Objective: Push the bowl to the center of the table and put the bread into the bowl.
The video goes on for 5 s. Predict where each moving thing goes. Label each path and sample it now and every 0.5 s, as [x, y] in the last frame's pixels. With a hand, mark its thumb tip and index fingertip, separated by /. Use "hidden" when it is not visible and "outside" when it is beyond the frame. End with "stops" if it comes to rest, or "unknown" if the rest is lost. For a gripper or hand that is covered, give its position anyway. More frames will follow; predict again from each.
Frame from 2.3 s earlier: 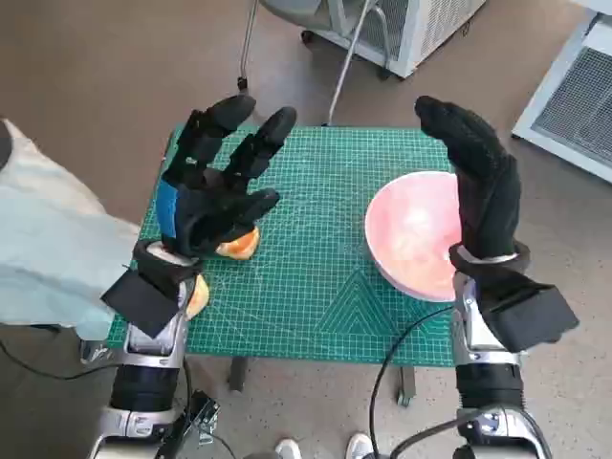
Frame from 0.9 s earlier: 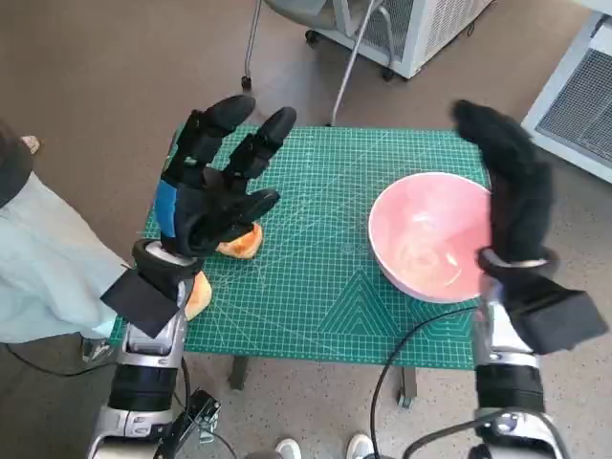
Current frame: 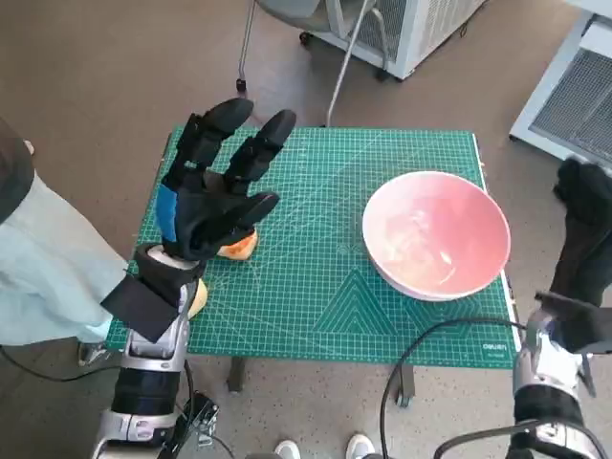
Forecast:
pink bowl: [437, 236] [437, 236] [409, 232] [382, 227] [357, 224] [344, 224] stops
left robot hand: [274, 198]/[291, 115] [274, 198]/[290, 114] [261, 202]/[274, 117] [248, 205]/[259, 121] [236, 207]/[245, 125] [221, 206]/[230, 130] [208, 212]/[218, 135] [205, 228]/[219, 141] [202, 244]/[220, 148] [197, 249]/[233, 171] [198, 252]/[235, 188]
right robot hand: [610, 196]/[571, 164] [605, 205]/[561, 178] [566, 189]/[523, 167] [527, 174]/[485, 157] [492, 159]/[451, 147] [477, 146]/[436, 136] [478, 137]/[431, 125] [477, 141]/[417, 118] [475, 145]/[403, 112] [479, 164]/[397, 117] [479, 173]/[395, 124]

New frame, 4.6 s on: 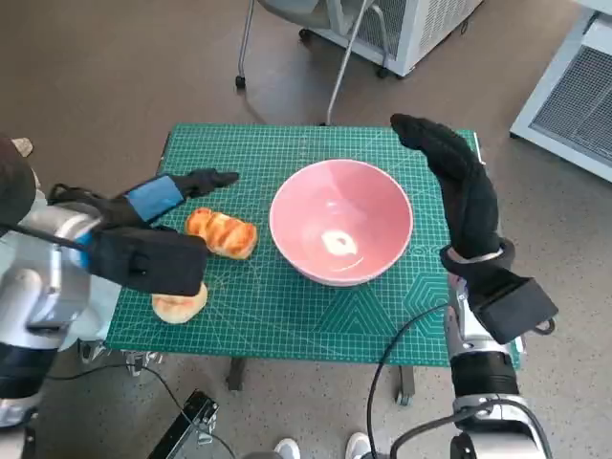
long striped bread: [222, 233] [222, 233] [222, 233] [223, 231] [225, 230] [223, 203] [221, 169] [272, 132] [345, 178] [361, 210] [358, 237]
left robot hand: [196, 250]/[236, 177] [199, 252]/[235, 191] [202, 253]/[234, 196] [215, 256]/[242, 205] [224, 253]/[252, 208] [219, 225]/[248, 179] [210, 190]/[240, 143] [259, 157]/[300, 109] [331, 199]/[372, 160] [347, 229]/[387, 191] [341, 237]/[383, 189]
right robot hand: [480, 168]/[396, 119] [479, 174]/[395, 125] [478, 176]/[396, 126] [475, 179]/[394, 130] [479, 183]/[396, 132] [481, 185]/[398, 133] [482, 186]/[399, 135] [482, 186]/[400, 137] [489, 188]/[407, 137] [499, 193]/[418, 141] [506, 198]/[426, 142]

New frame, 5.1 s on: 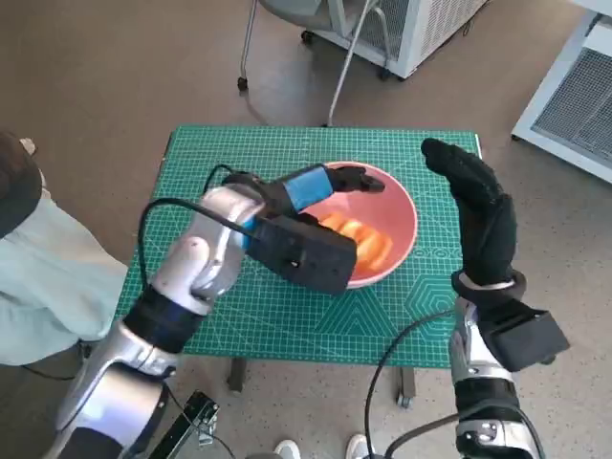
long striped bread: [357, 241] [342, 237] stops
left robot hand: [339, 237]/[382, 186] [315, 231]/[355, 152] [263, 256]/[302, 170] [201, 293]/[239, 208] [149, 326]/[186, 242] [162, 330]/[196, 257] [174, 333]/[207, 272] [172, 316]/[205, 274] [167, 289]/[200, 259] [161, 252]/[193, 229] [215, 221]/[243, 202]
right robot hand: [507, 198]/[427, 142] [495, 196]/[416, 142] [491, 195]/[410, 142] [489, 193]/[407, 142] [487, 191]/[404, 143] [490, 192]/[406, 144] [493, 193]/[409, 146] stops

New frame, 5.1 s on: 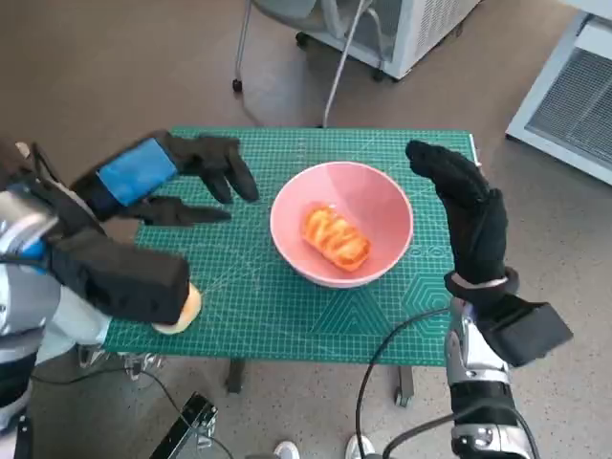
round bread bun: [178, 300] [178, 300] [178, 300] [178, 300] [178, 300] [176, 299] [175, 296] [177, 291] [196, 245] [242, 188] [315, 180]
left robot hand: [228, 215]/[254, 197] [201, 260]/[239, 212] [173, 325]/[207, 233] [170, 344]/[197, 247] [169, 337]/[194, 252] [172, 329]/[196, 262] [178, 321]/[199, 269] [182, 310]/[203, 269] [195, 265]/[219, 220] [238, 213]/[264, 162] [308, 206]/[340, 160]
right robot hand: [495, 191]/[411, 145] [503, 198]/[417, 148] [496, 198]/[413, 150] [495, 196]/[410, 150] [497, 192]/[412, 148] [500, 194]/[414, 148] [502, 195]/[415, 148] [502, 193]/[416, 148] [502, 193]/[416, 146] [504, 193]/[418, 146] [512, 193]/[426, 145]

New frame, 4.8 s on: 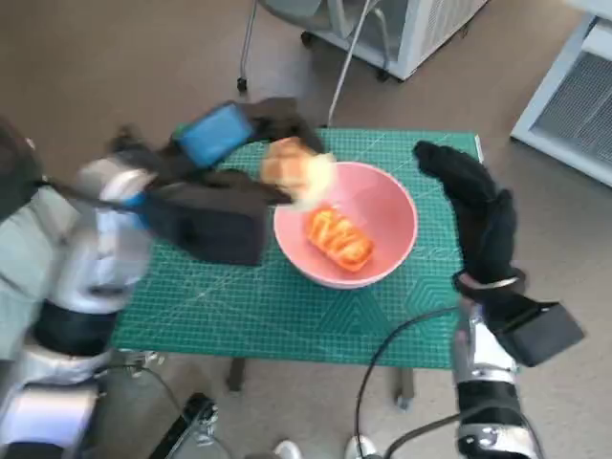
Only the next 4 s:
round bread bun: [297, 172] [350, 197] [352, 213] [362, 217] stops
left robot hand: [290, 199]/[322, 150] [344, 219]/[377, 180] [341, 230]/[374, 190] [337, 232]/[377, 186] [338, 215]/[370, 155] [319, 186]/[334, 115] [291, 168]/[300, 95] [280, 165]/[290, 91] [275, 166]/[287, 91]
right robot hand: [506, 193]/[420, 146] [524, 192]/[437, 142] [531, 192]/[443, 139] [530, 185]/[442, 131] [535, 167]/[442, 112] [545, 141]/[444, 84] [537, 130]/[437, 74] [528, 130]/[430, 74] [526, 130]/[428, 74]

